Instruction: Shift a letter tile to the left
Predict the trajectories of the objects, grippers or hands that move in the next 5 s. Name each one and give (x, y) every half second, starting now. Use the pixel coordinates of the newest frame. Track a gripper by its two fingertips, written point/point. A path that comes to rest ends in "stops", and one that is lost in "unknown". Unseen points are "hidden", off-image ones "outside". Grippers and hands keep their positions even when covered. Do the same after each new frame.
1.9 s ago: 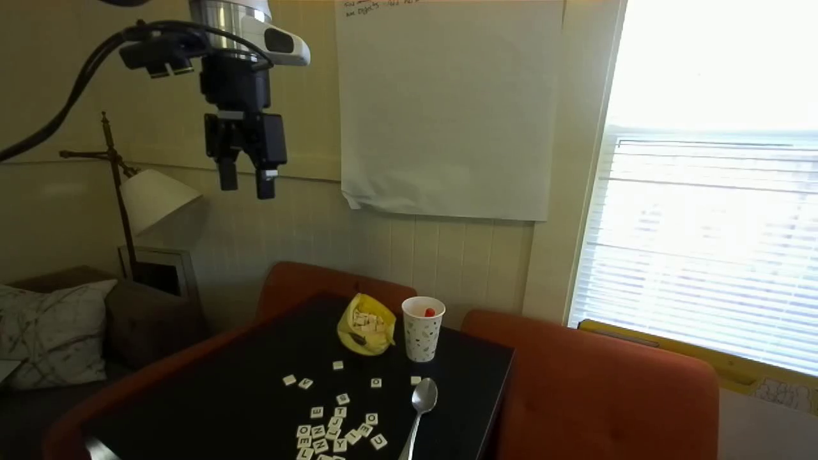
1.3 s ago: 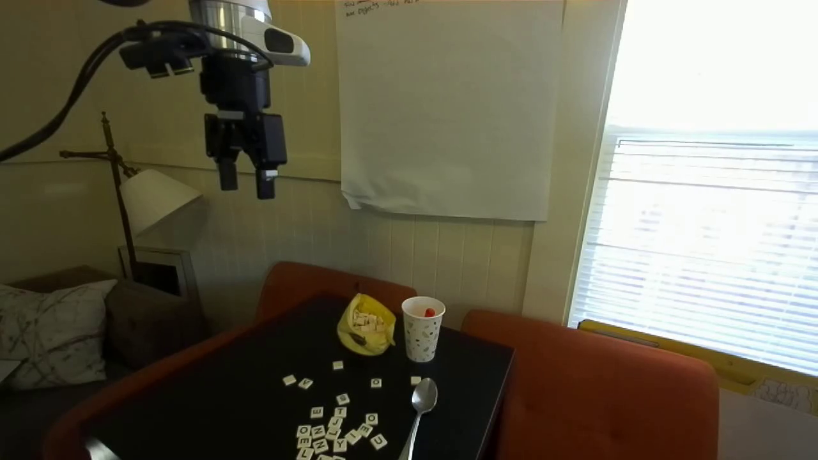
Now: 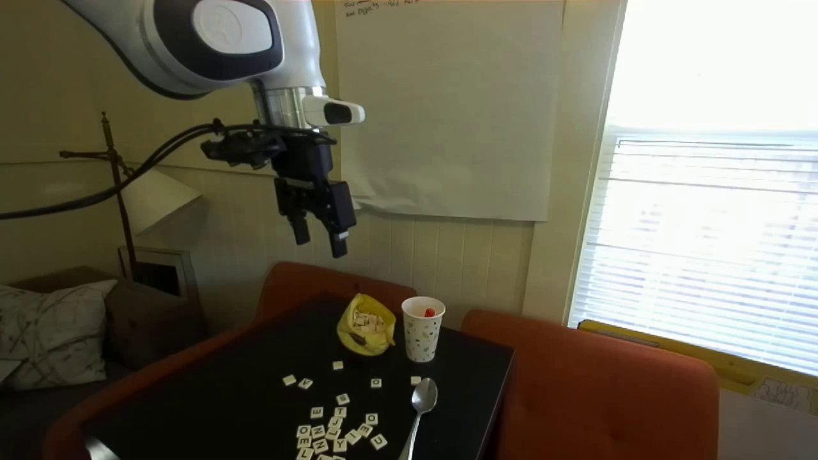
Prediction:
gripper: (341, 255)/(307, 244) (353, 320)/(319, 303) (354, 378)/(325, 349) (355, 381)/(326, 352) (357, 401)/(334, 373) (356, 407)/(348, 398) (346, 421)/(346, 420) (348, 427)/(348, 426) (350, 436)/(350, 436) (355, 437)/(354, 436) (350, 424)/(350, 424)

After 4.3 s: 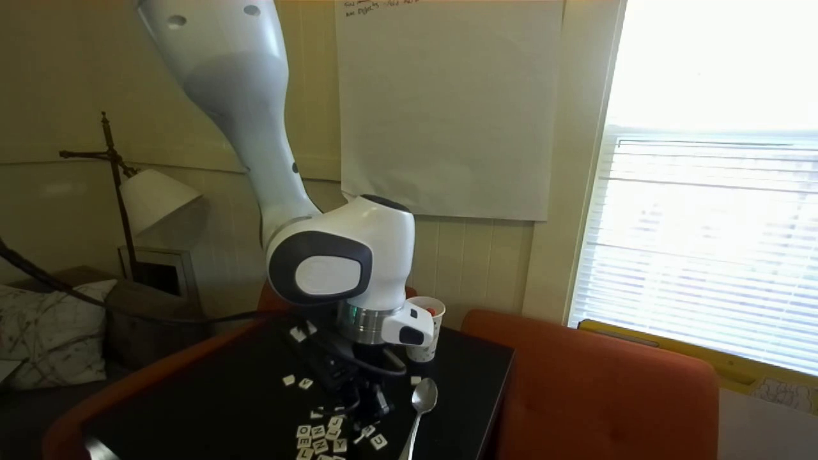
cream letter tile I: (355, 436) (354, 430) (353, 424) (353, 424) (353, 424) (353, 424) (353, 424) (353, 424) (356, 420) (361, 408) (366, 394)
gripper: (354, 437)/(354, 437) (352, 430)/(352, 430) (355, 409)/(355, 409) (355, 411)/(355, 410) (349, 428)/(349, 428) (349, 426)/(349, 426) (350, 425)/(350, 425) (350, 426)/(350, 426) (354, 425)/(354, 425) (358, 412)/(358, 411) (367, 397)/(366, 397)

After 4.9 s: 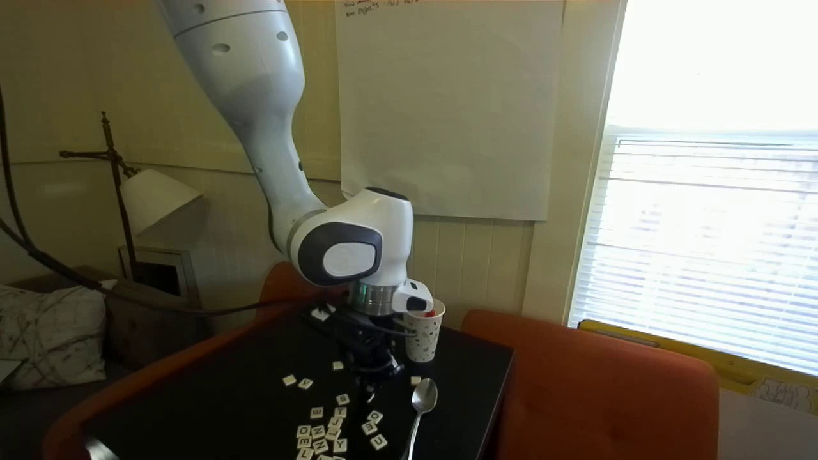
cream letter tile I: (368, 395) (349, 387) (333, 385) (324, 390) stops
gripper: (366, 399)/(366, 399) (349, 385)/(348, 384) (334, 387)/(333, 387) (327, 394)/(327, 394) (327, 395)/(326, 395) (325, 391)/(325, 391) (325, 377)/(324, 378) (320, 372)/(320, 372) (291, 342)/(291, 341) (287, 337)/(287, 336) (295, 355)/(295, 355)

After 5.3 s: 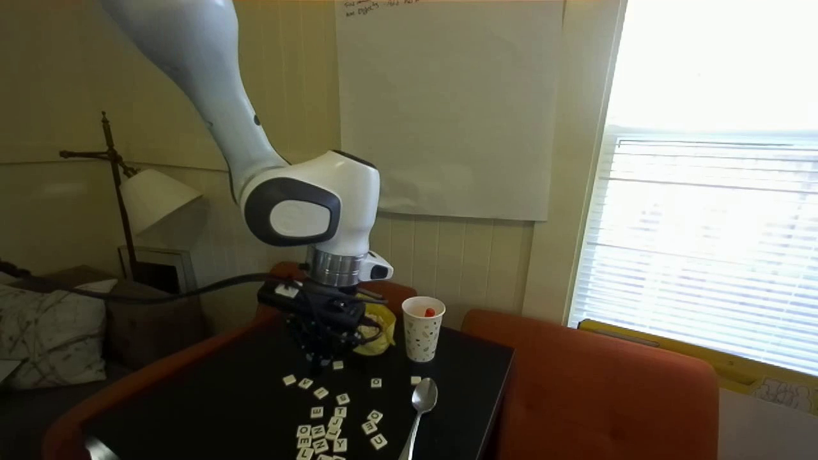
gripper: (317, 374)/(317, 374) (319, 377)/(319, 377) (328, 379)/(328, 379) (327, 387)/(326, 387) (322, 393)/(321, 393) (319, 396)/(318, 396) (322, 394)/(322, 394) (316, 392)/(316, 392) stops

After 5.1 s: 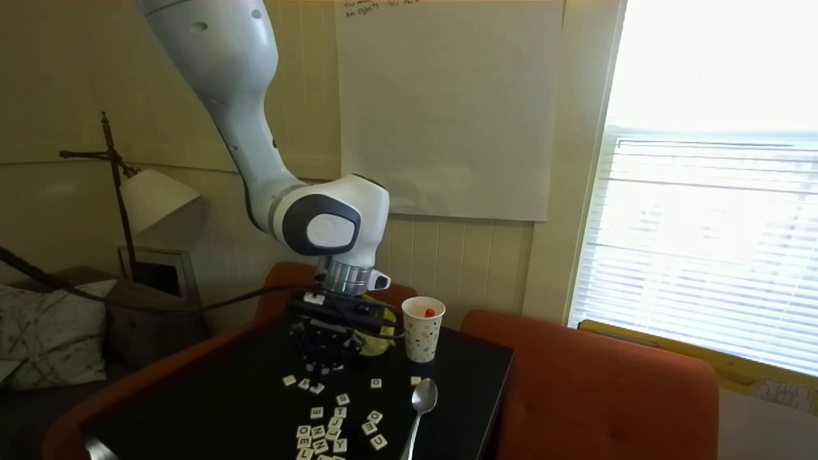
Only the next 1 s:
gripper: (316, 385)/(315, 385) (323, 369)/(317, 367) (361, 352)/(330, 340)

